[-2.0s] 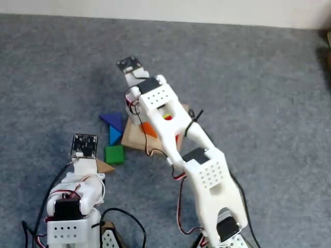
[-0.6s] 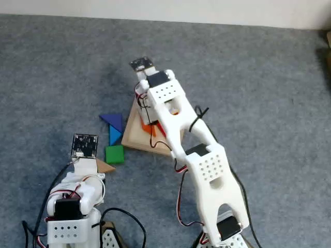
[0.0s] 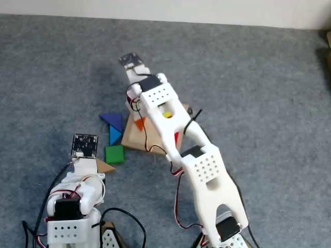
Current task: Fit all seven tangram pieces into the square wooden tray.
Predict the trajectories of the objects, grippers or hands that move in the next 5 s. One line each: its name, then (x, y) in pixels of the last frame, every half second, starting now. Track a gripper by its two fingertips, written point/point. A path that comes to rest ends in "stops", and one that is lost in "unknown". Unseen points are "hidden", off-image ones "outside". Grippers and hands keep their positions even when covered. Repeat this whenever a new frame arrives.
left gripper: (83, 177)/(88, 177) (83, 177)/(88, 177) (83, 177)/(88, 177) (83, 177)/(88, 177) (83, 177)/(88, 177) (83, 177)/(88, 177) (83, 177)/(88, 177) (83, 177)/(88, 177) (83, 177)/(89, 177) (84, 174)/(90, 175) (84, 166)/(90, 169)
right gripper: (138, 121)/(151, 115) (142, 112)/(153, 107) (155, 126)/(169, 122) (170, 147)/(188, 144) (186, 169)/(208, 167) (191, 186)/(212, 182) (196, 192)/(216, 188) (200, 192)/(220, 189) (203, 190)/(223, 191) stops

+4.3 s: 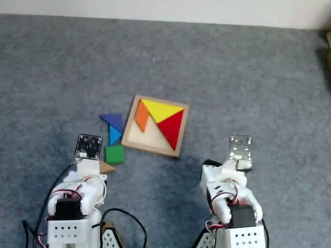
left gripper: (84, 177)/(89, 178) (84, 169)/(90, 171) (84, 161)/(91, 164) (84, 153)/(91, 157) (95, 141)/(108, 146) (105, 129)/(126, 135) (105, 129)/(125, 136) (103, 133)/(119, 139) (107, 132)/(122, 138) (110, 131)/(124, 137) (113, 130)/(126, 135)

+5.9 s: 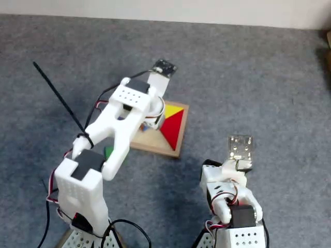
left gripper: (141, 122)/(155, 128) (142, 120)/(158, 126) (140, 120)/(155, 127) (140, 117)/(152, 122) (131, 110)/(142, 114) (112, 127)/(128, 137) (103, 158)/(127, 168) (103, 157)/(126, 165) (110, 155)/(131, 164) (117, 152)/(136, 162) (128, 148)/(143, 157)

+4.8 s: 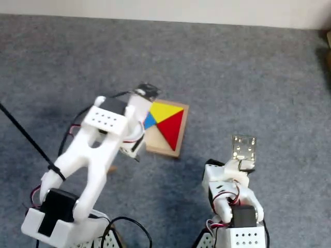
green square piece: hidden (159, 140) (192, 118) (193, 118) (194, 120) (195, 121) (196, 122) (196, 122) stops
left gripper: (121, 151)/(139, 161) (140, 144)/(149, 150) (151, 129)/(156, 132) (168, 116)/(177, 122) (182, 119)/(197, 126) (183, 116)/(198, 123) (179, 111)/(191, 117) (182, 115)/(195, 123) (187, 121)/(203, 131) (190, 125)/(208, 134) (190, 125)/(208, 134)
right gripper: (206, 189)/(226, 191) (206, 189)/(226, 191) (206, 189)/(226, 191) (215, 184)/(234, 189) (221, 181)/(240, 188) stops

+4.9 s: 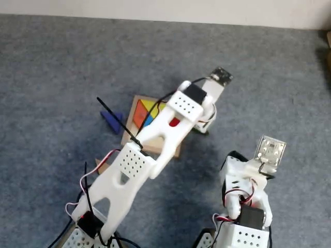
green square piece: (198, 123) (198, 125) (200, 133) (203, 130) (203, 130) (203, 130) (203, 130) (212, 128) (246, 113) (246, 113) hidden
left gripper: (190, 125)/(208, 134) (191, 125)/(207, 134) (192, 130)/(205, 139) (183, 115)/(191, 121) (175, 119)/(191, 130) (185, 126)/(203, 137) (194, 131)/(213, 143) (195, 131)/(211, 142) (193, 127)/(198, 131) (172, 102)/(178, 106) (146, 101)/(151, 104)
right gripper: (222, 180)/(241, 188) (222, 180)/(241, 188) (222, 180)/(241, 188) (222, 180)/(241, 188) (222, 180)/(241, 188) (222, 180)/(241, 188) (222, 180)/(241, 188) (222, 180)/(241, 188) (222, 181)/(241, 188) (222, 185)/(241, 190) (223, 173)/(244, 175)

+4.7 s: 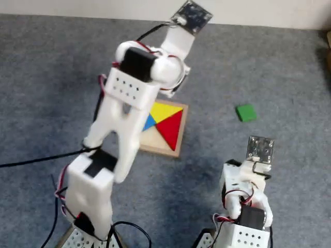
green square piece: (246, 113) hidden hidden hidden hidden (238, 111) (225, 100) (188, 121) (151, 138) stops
left gripper: (164, 92)/(170, 96) (133, 107)/(139, 109) (102, 122)/(108, 123) (91, 132)/(97, 133) (91, 135)/(97, 135) (91, 135)/(97, 135) (90, 135)/(97, 135) (79, 135)/(85, 134) (70, 135)/(76, 133) stops
right gripper: (222, 187)/(242, 190) (224, 164)/(245, 165) (226, 142)/(249, 139) (229, 122)/(252, 120) (231, 114)/(253, 112) (228, 110)/(248, 108) (214, 99)/(234, 96) (177, 122)/(196, 115) (140, 142)/(159, 132) (140, 142)/(159, 132) (141, 146)/(161, 132)

